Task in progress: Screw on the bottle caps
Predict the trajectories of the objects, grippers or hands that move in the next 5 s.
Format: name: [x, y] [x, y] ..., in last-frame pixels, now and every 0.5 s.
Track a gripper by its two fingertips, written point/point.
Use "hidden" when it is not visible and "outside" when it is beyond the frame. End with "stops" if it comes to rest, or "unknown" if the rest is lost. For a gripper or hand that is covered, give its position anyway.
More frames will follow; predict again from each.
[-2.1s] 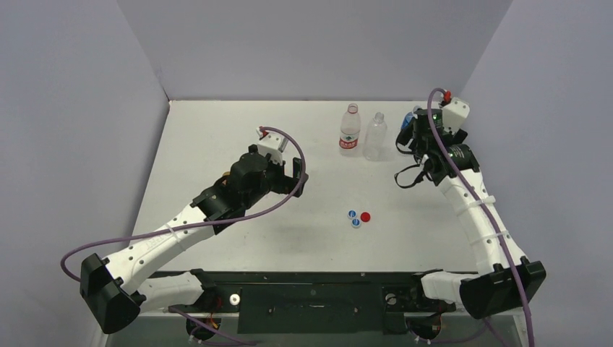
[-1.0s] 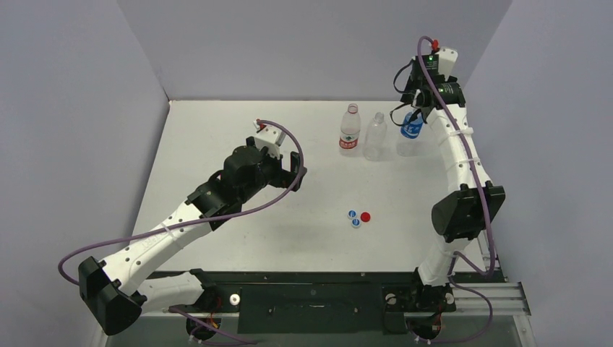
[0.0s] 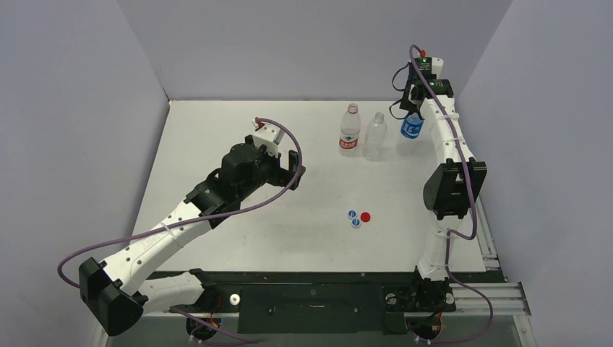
blue-label plastic bottle: [410, 131] [411, 132] [413, 134] [414, 153] [389, 172] [351, 184] [336, 188] [335, 189] [328, 185] [306, 173] [288, 171]
robot's left gripper: [279, 156]/[305, 167] [279, 156]/[305, 167] [282, 155]/[308, 166] [298, 151]/[322, 164] [333, 168]/[350, 192] [342, 169]/[356, 198] [341, 175]/[352, 204] [345, 187]/[348, 194] [341, 186]/[345, 195] [310, 172]/[316, 178] [288, 169]/[296, 175]
robot's right gripper: [410, 107]/[420, 110] [412, 107]/[418, 109] [416, 111]/[422, 113] [425, 124]/[432, 127] [397, 154]/[404, 156] [355, 171]/[362, 172] [346, 168]/[353, 169] [345, 169]/[352, 169] [343, 166]/[362, 169] [361, 174]/[382, 178] [342, 203]/[356, 203]

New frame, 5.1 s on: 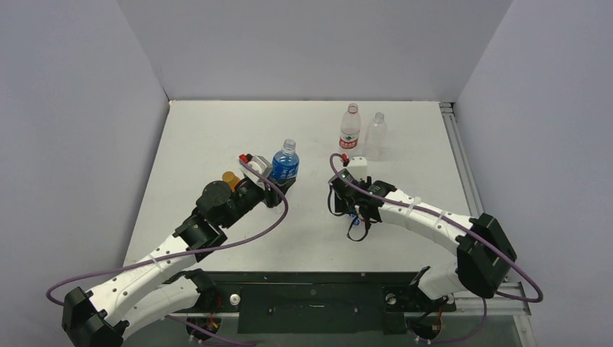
blue-label plastic bottle: [283, 171] [283, 172] [283, 173] [284, 174] [286, 175] [290, 178] [295, 184] [302, 196] [308, 207] [314, 210] [319, 213]
robot's left gripper: [287, 170]/[294, 176] [286, 172]/[293, 178] [286, 173]/[293, 180] [287, 174]/[294, 181] [288, 175]/[295, 182] [293, 178]/[300, 185] [297, 182]/[303, 189] [302, 193]/[306, 202] [310, 207]/[313, 217] [316, 210]/[319, 220] [320, 213]/[322, 223]
robot's right gripper: [341, 204]/[355, 204] [333, 206]/[347, 205] [337, 211]/[350, 210] [342, 216]/[354, 216] [343, 220]/[352, 220] [346, 222]/[351, 222] [349, 212]/[355, 213] [359, 195]/[365, 195] [363, 191]/[367, 191] [346, 198]/[349, 197] [339, 200]/[343, 199]

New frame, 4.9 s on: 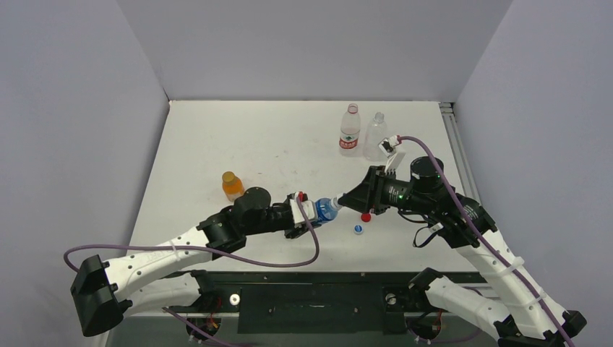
blue-label plastic bottle: [319, 213] [320, 214] [321, 215] [320, 210] [320, 206] [320, 201] [320, 196] [320, 195] [321, 194] stops
robot's left gripper: [320, 213]/[322, 223] [320, 213]/[323, 223] [321, 214]/[323, 224] [320, 212]/[322, 223] [318, 206]/[321, 215] [316, 197]/[321, 206] [313, 194]/[319, 202] [314, 190]/[319, 198] [315, 191]/[320, 199] [318, 191]/[324, 199] [321, 192]/[326, 200]
robot's right gripper: [339, 200]/[343, 199] [341, 202]/[344, 201] [339, 206]/[343, 206] [338, 206]/[342, 205] [336, 199]/[340, 199] [334, 191]/[338, 192] [332, 186]/[336, 189] [332, 182]/[336, 185] stops

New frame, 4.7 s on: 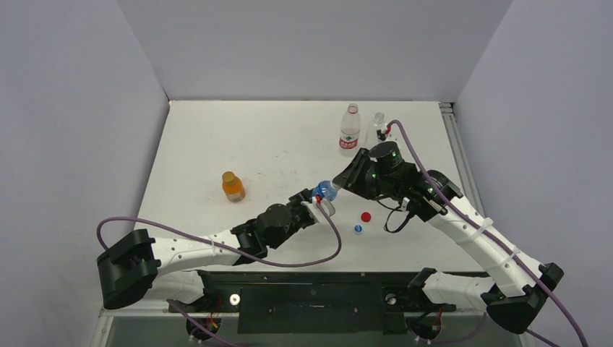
blue-label plastic bottle: [324, 193] [326, 192] [321, 189] [312, 185] [300, 178] [294, 176] [295, 178] [307, 191] [314, 208] [316, 215] [317, 218]
blue bottle cap: [358, 229] [358, 229] [364, 235] [371, 244] [372, 244] hidden hidden hidden hidden hidden hidden
robot's left gripper: [319, 192]/[325, 200] [323, 192]/[328, 200] [324, 193]/[330, 201] [312, 188]/[318, 195] [301, 177]/[309, 183] [294, 175]/[303, 181] [294, 175]/[302, 181] [308, 186]/[314, 194] [317, 209]/[320, 219] [319, 217]/[320, 227] [319, 219]/[321, 230]
robot's right gripper: [334, 182]/[339, 185] [330, 186]/[338, 189] [325, 185]/[338, 190] [357, 180]/[372, 187] [370, 235]/[383, 239] [366, 241]/[377, 245] [366, 243]/[374, 246] [362, 220]/[368, 222] [349, 203]/[354, 203] [342, 204]/[346, 204] [336, 204]/[340, 204]

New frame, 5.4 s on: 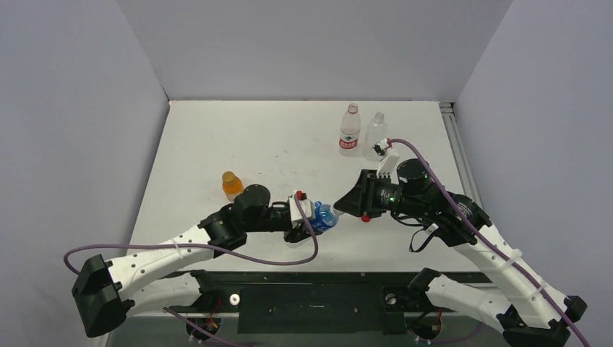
blue-label plastic bottle: [319, 220] [319, 208] [320, 196] [321, 187] [324, 184] [325, 182] [326, 181] [326, 182] [322, 196] [319, 208] [319, 208]
robot's left gripper: [322, 220]/[324, 231] [324, 216]/[326, 226] [319, 196]/[324, 205] [314, 182]/[320, 189] [317, 180]/[323, 187] [323, 182]/[329, 189] [324, 179]/[330, 186] [325, 182]/[331, 190] [327, 200]/[330, 209] [326, 207]/[328, 216] [326, 207]/[328, 217]
robot's right gripper: [335, 206]/[339, 205] [338, 206]/[342, 206] [335, 188]/[340, 191] [329, 172]/[334, 176] [331, 169]/[336, 173] [335, 169]/[341, 173] [330, 172]/[340, 179] [337, 166]/[355, 173] [338, 190]/[354, 185] [334, 197]/[347, 189] [335, 193]/[346, 187]

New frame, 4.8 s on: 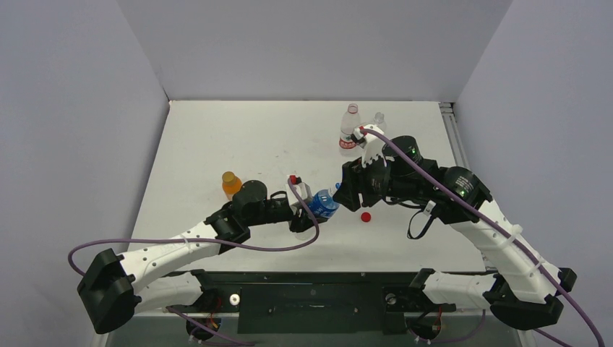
blue-label plastic bottle: [319, 208] [319, 208] [319, 207] [321, 200] [323, 186] [323, 179] [324, 178] [326, 184] [322, 194] [318, 203] [318, 203]
blue bottle cap: [339, 185] hidden hidden hidden hidden hidden hidden [340, 165] hidden hidden hidden
robot's left gripper: [326, 207]/[328, 217] [326, 208]/[328, 217] [326, 208]/[328, 218] [322, 201]/[327, 209] [317, 186]/[323, 193] [318, 179]/[325, 186] [321, 177]/[328, 183] [326, 185]/[332, 193] [325, 200]/[329, 209] stops
robot's right gripper: [334, 196]/[345, 189] [332, 193]/[342, 188] [334, 191]/[338, 188] [332, 184]/[337, 183] [330, 173]/[336, 174] [332, 166]/[337, 168] [329, 164]/[346, 172] [345, 160]/[364, 161] [331, 178]/[345, 171] [328, 175]/[338, 171] [327, 176]/[334, 172]

